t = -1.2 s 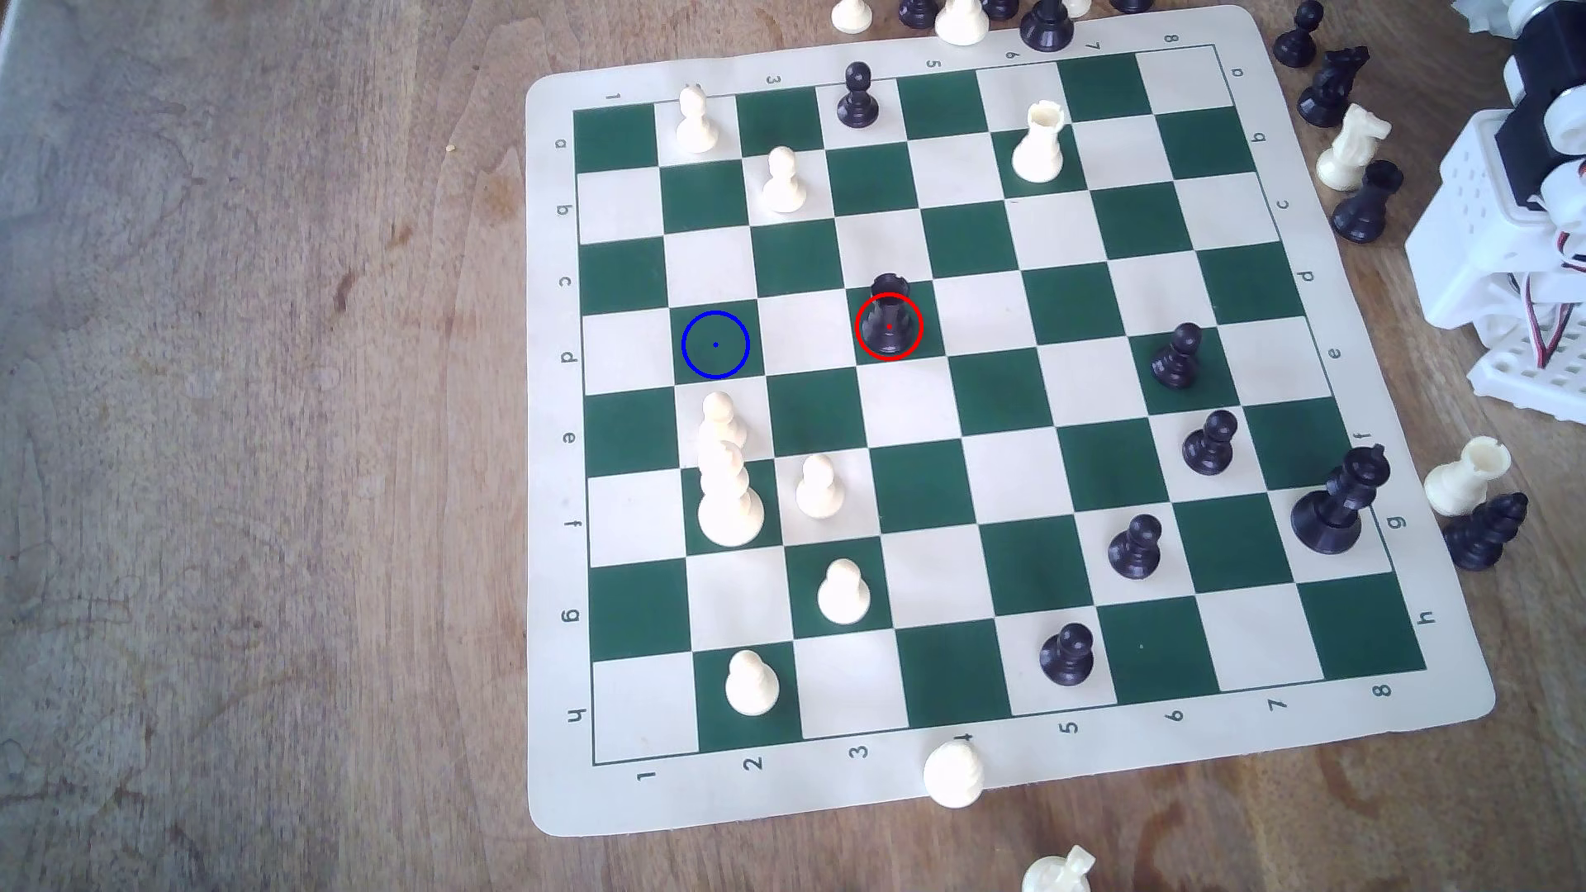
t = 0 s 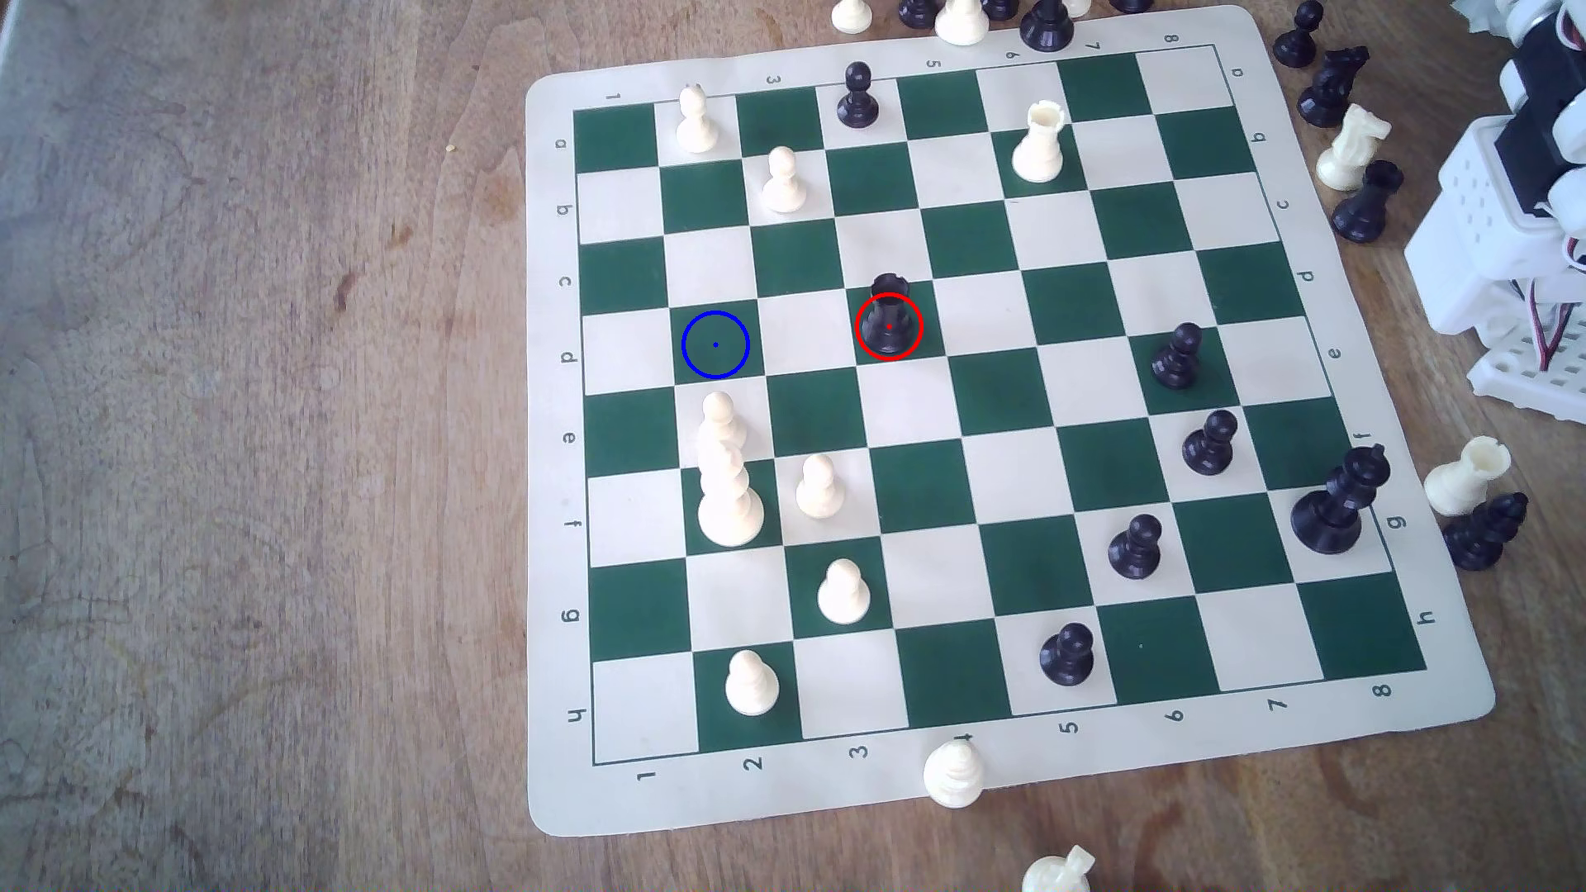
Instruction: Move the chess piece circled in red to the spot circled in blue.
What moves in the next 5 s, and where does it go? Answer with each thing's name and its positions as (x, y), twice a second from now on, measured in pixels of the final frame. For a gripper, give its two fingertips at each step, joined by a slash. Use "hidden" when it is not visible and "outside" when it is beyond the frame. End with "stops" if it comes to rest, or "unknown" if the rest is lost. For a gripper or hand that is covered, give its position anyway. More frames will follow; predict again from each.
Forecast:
black rook: (890, 312) (890, 312) (890, 312) (890, 312) (890, 312) (890, 312) (890, 312) (889, 312) (892, 309) (906, 275) (788, 275)
gripper: outside outside (963, 101)/(965, 110) (879, 146)/(877, 165) (875, 233)/(872, 261) (881, 269)/(878, 300) (894, 300)/(892, 331) (882, 302)/(880, 333) (868, 285)/(866, 303) (892, 251)/(891, 270) (744, 196)/(742, 216)

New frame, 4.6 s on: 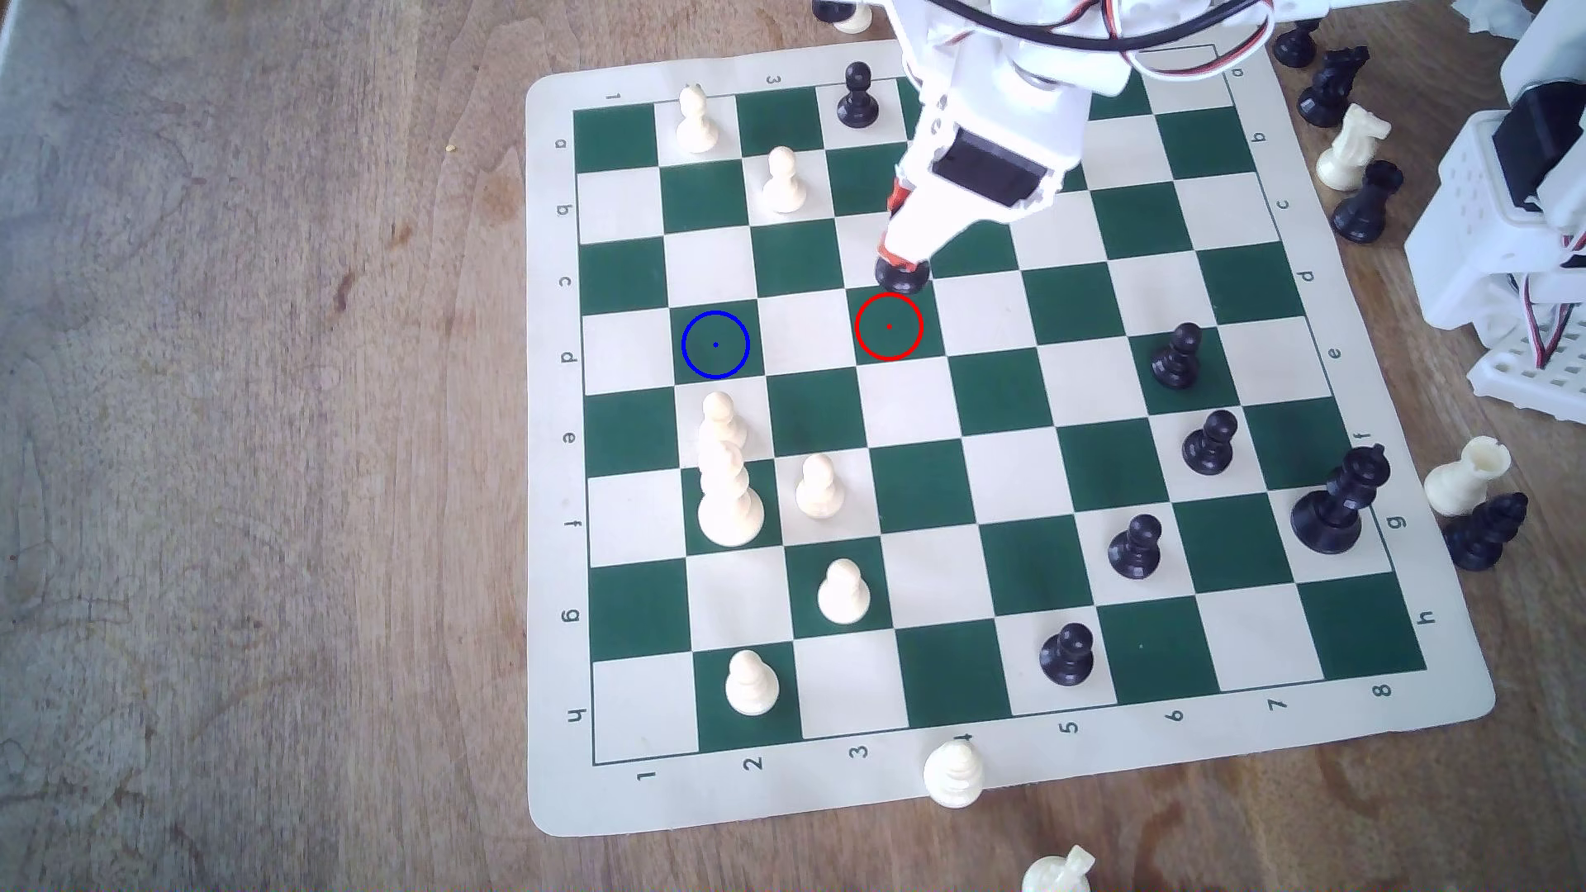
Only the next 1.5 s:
black rook: (902, 255) (759, 280) (723, 315) (719, 330)
gripper: (886, 226)/(885, 244) (722, 225)/(720, 244) (718, 295)/(716, 314) (713, 304)/(711, 322)

